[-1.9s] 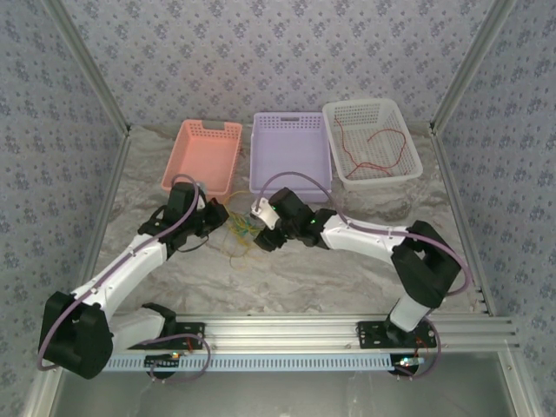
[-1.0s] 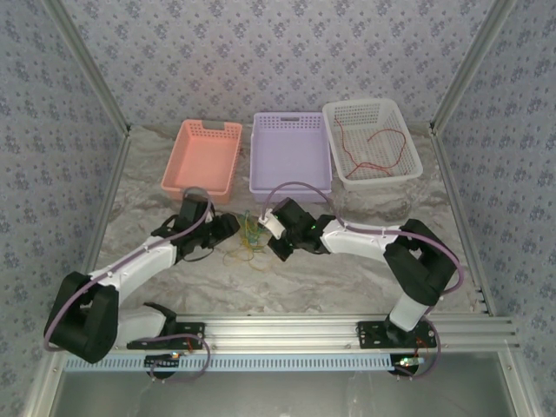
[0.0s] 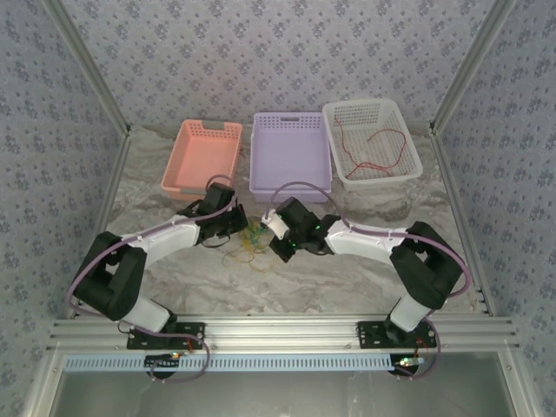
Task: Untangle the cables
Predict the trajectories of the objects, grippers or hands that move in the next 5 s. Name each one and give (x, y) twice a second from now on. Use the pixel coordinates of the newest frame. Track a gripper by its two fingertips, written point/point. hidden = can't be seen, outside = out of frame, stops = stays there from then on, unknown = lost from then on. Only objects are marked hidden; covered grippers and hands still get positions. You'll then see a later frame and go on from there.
yellow cable: (254, 247) (257, 237) (295, 226) (321, 198) (328, 195) (319, 214) (323, 224) (323, 227) (323, 226) (317, 214) (296, 165)
green cable: (251, 235) (238, 226) (228, 236) (225, 244) (219, 247) (219, 248) hidden (219, 248) stops
robot's left gripper: (243, 221)/(243, 220) (223, 208)/(223, 208) (213, 222)/(213, 222) (209, 232)/(209, 232) (197, 241)/(208, 234) (207, 226)/(222, 216) (260, 238)/(274, 229) (277, 229)/(289, 221) (280, 224)/(282, 223) (282, 172)/(282, 172) (239, 67)/(239, 67)
robot's right gripper: (273, 245)/(274, 245) (287, 240)/(288, 239) (325, 206)/(326, 206) (350, 180)/(351, 180) (352, 174)/(353, 174) (344, 190)/(344, 190) (342, 223)/(343, 223) (343, 223)/(344, 223) (344, 223)/(344, 223) (342, 224)/(343, 224) (314, 235)/(314, 235)

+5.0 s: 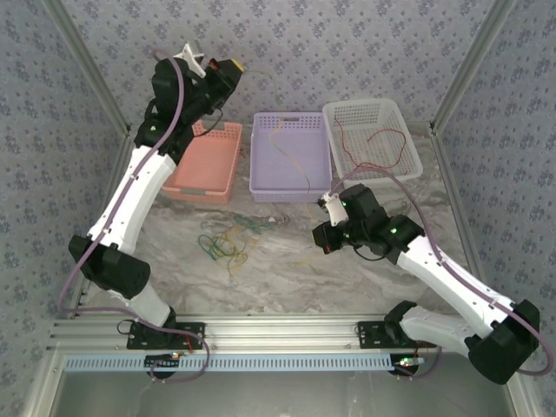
yellow cable: (296, 165) (292, 125) (293, 114) (295, 133) (297, 159) (299, 163) stops
robot's left gripper: (239, 67)/(239, 67) (241, 50)/(241, 50) (250, 29)/(250, 29) (266, 91)/(266, 91) (275, 111)/(275, 111) (274, 122)/(277, 118) (265, 122)/(280, 109) (231, 121)/(248, 109) (199, 237)/(216, 229) (198, 254)/(214, 244) (211, 248)/(216, 245)
robot's right gripper: (313, 235)/(314, 235) (304, 173)/(305, 172) (305, 135)/(306, 135) (300, 161)/(301, 161) (302, 164)/(308, 164) (305, 153)/(319, 154) (312, 147)/(327, 147) (304, 167)/(319, 165) (266, 241)/(278, 237) (256, 241)/(266, 240) (260, 233)/(260, 233)

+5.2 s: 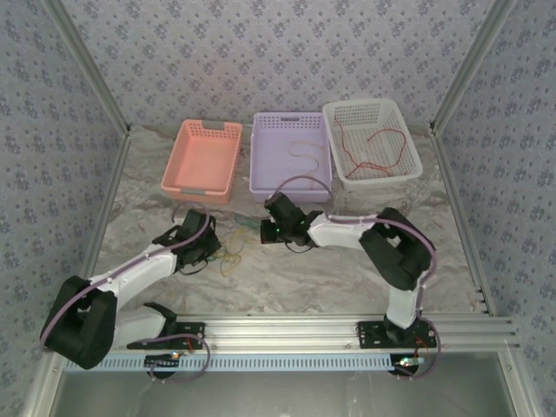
yellow cable: (231, 249) (238, 237) (248, 225) (251, 228) (253, 234) (254, 238) (254, 239) (256, 236) (261, 229) (265, 222) (265, 222)
green cable: (251, 223) (286, 217) (310, 196) (310, 210) (305, 234) (303, 243) (304, 243) (309, 231) (334, 200) (368, 173) (369, 168)
green cable: (211, 254) (208, 249) (214, 240) (214, 238) (212, 237) (211, 237) (211, 237) (211, 237) (209, 238) stops
robot's left gripper: (210, 244)/(211, 244) (207, 240)/(207, 240) (218, 226)/(218, 226) (218, 228)/(218, 228) (213, 224)/(213, 224) (212, 225)/(213, 225) (212, 225)/(213, 225) (213, 225)/(213, 225) (210, 227)/(210, 227) (204, 228)/(204, 228) (201, 231)/(202, 231)
robot's right gripper: (264, 232)/(264, 232) (305, 203)/(305, 203) (337, 169)/(338, 169) (339, 181)/(339, 181) (317, 254)/(317, 254) (314, 248)/(328, 247) (303, 238)/(314, 237) (306, 240)/(307, 240) (337, 198)/(338, 198) (382, 175)/(383, 175) (423, 162)/(424, 163)

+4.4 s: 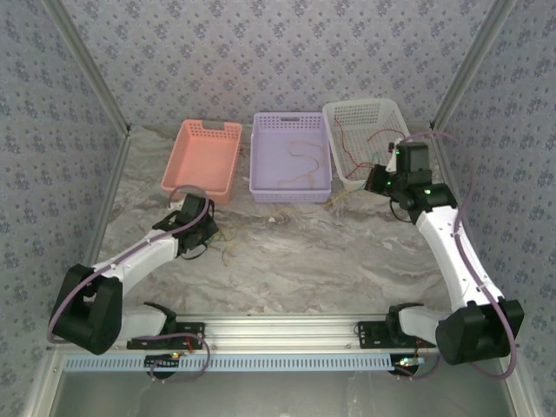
yellow cable: (265, 222) (265, 222) (265, 222) (267, 222) (269, 222) (267, 220) (265, 221) (262, 228) (257, 233) (253, 232) (249, 232)
green cable: (368, 174) (369, 169) (369, 163) (348, 171) (339, 170) (343, 169) (365, 166) (385, 162) (355, 170) (319, 184) (305, 201)
robot's left gripper: (205, 228)/(205, 228) (201, 231)/(202, 230) (198, 227)/(213, 217) (249, 199)/(268, 202) (283, 205)/(301, 223) (304, 198)/(308, 202) (266, 195)/(266, 195) (261, 208)/(261, 208) (266, 202)/(286, 206) (270, 177)/(290, 181) (278, 171)/(296, 175)
robot's right gripper: (372, 176)/(373, 177) (421, 165)/(422, 165) (375, 163)/(376, 163) (349, 168)/(349, 169) (342, 166)/(342, 166) (341, 171)/(341, 171) (370, 163)/(371, 163) (393, 165)/(393, 165) (350, 172)/(350, 172) (319, 186)/(320, 186) (305, 200)/(305, 200)

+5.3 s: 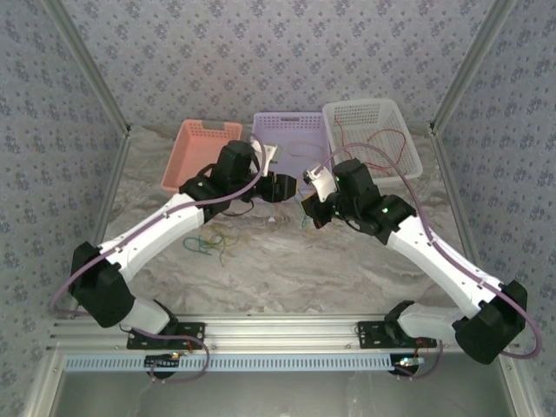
green cable: (303, 206) (297, 201) (295, 192) (295, 188) (294, 184) (292, 181) (289, 178) (287, 175) (286, 169) (290, 171) (300, 185)
robot's left gripper: (284, 182)/(297, 185) (290, 180)/(290, 180) (282, 170)/(282, 170) (284, 169)/(284, 169) (282, 164)/(282, 164) (282, 163)/(282, 163) (276, 161)/(276, 161) (268, 158)/(268, 158) (269, 158)/(269, 158) (271, 151)/(271, 151) (294, 167)/(294, 167)
robot's right gripper: (302, 203)/(303, 202) (299, 207)/(307, 201) (311, 209)/(319, 204) (301, 206)/(307, 202) (301, 197)/(306, 194) (300, 191)/(303, 189) (301, 185)/(302, 185) (306, 189)/(307, 189) (312, 202)/(313, 202) (315, 192)/(325, 201) (304, 166)/(306, 180)

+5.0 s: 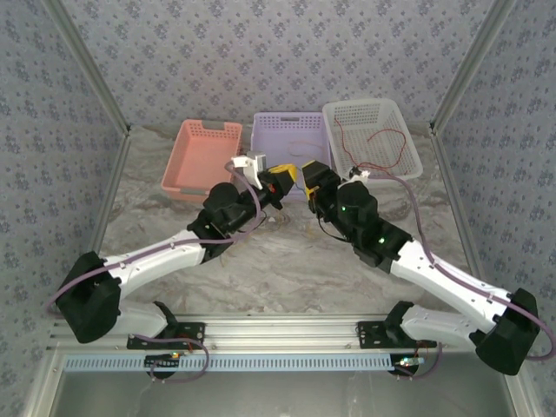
green cable: (300, 185) (309, 202) (318, 197) (327, 196) (318, 194) (301, 170) (300, 180) (303, 194) (309, 208) (313, 208) (316, 206)
robot's left gripper: (294, 167)/(294, 167) (304, 178)/(304, 178) (316, 175)/(316, 175) (325, 179)/(325, 179) (317, 197)/(317, 197) (300, 169)/(300, 169) (295, 175)/(295, 175) (299, 192)/(299, 192) (311, 208)/(311, 208) stops
robot's right gripper: (305, 166)/(306, 180) (316, 165)/(316, 166) (320, 151)/(320, 152) (313, 151)/(313, 152) (337, 148)/(353, 151) (318, 200)/(335, 196) (322, 197)/(336, 197) (313, 209)/(323, 211) (308, 216)/(314, 219) (309, 222)/(316, 224) (310, 223)/(313, 225)

